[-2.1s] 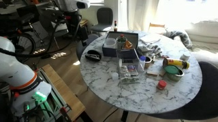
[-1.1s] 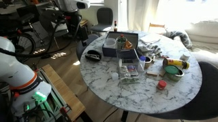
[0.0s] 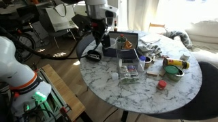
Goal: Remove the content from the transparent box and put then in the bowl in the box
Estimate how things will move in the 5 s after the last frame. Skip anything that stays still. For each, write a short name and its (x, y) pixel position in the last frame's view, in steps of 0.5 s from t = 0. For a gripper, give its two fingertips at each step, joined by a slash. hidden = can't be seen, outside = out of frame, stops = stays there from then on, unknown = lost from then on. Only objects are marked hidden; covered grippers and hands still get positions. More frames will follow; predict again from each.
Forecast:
gripper: (106, 52)/(98, 45) (121, 57)/(115, 49) (127, 64)/(123, 56) (126, 67)/(122, 60) (124, 69)/(121, 62) (125, 69)/(123, 65) (125, 68)/(123, 63) (125, 68)/(123, 65) (125, 67)/(125, 67) (125, 66)/(125, 66) (124, 67)/(124, 66)

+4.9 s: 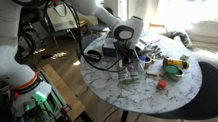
beige snack packet: (125, 74) (125, 74) (125, 74) (126, 75) (127, 72) (129, 59) (125, 44) (114, 33) (108, 32) (109, 37) (110, 41)
gripper: (124, 66)/(124, 66) (124, 68)/(123, 65) (124, 70)/(122, 67) (123, 70)/(123, 70) (124, 68)/(124, 68) (128, 55)/(127, 54) (123, 38)/(122, 38) (110, 26)/(110, 26) (103, 28)/(103, 28) (104, 34)/(104, 34) (107, 38)/(107, 38)

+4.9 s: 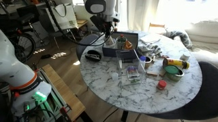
gripper: (106, 38)/(106, 38) (110, 42)/(110, 42) (112, 42)/(110, 39) (119, 42)/(113, 36) (125, 52)/(120, 46) (128, 63)/(124, 56) (131, 67)/(128, 60) (134, 70)/(131, 64) (135, 71)/(132, 66) (134, 71)/(133, 69) (134, 68)/(134, 68)

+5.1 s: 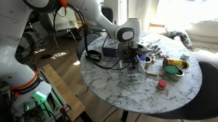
purple and green snack packet: (133, 74) (130, 63) (127, 52) (123, 42) (112, 32) (108, 34) (110, 37) (112, 38) (111, 37) (110, 37) (111, 38)
gripper: (134, 68)/(134, 68) (134, 59)/(134, 59) (131, 49)/(131, 48) (125, 35)/(125, 35) (112, 26)/(112, 26) (108, 28)/(108, 28) (109, 31)/(109, 31) (112, 32)/(112, 32) (110, 30)/(110, 30) (110, 30)/(110, 30) (112, 33)/(112, 33)

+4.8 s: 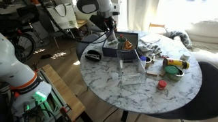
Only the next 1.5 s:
purple and green snack packet: (111, 38) (112, 40) (112, 42) (112, 43)
gripper: (111, 32)/(111, 31) (113, 35)/(112, 35) (115, 36)/(109, 32) (120, 43)/(108, 39)

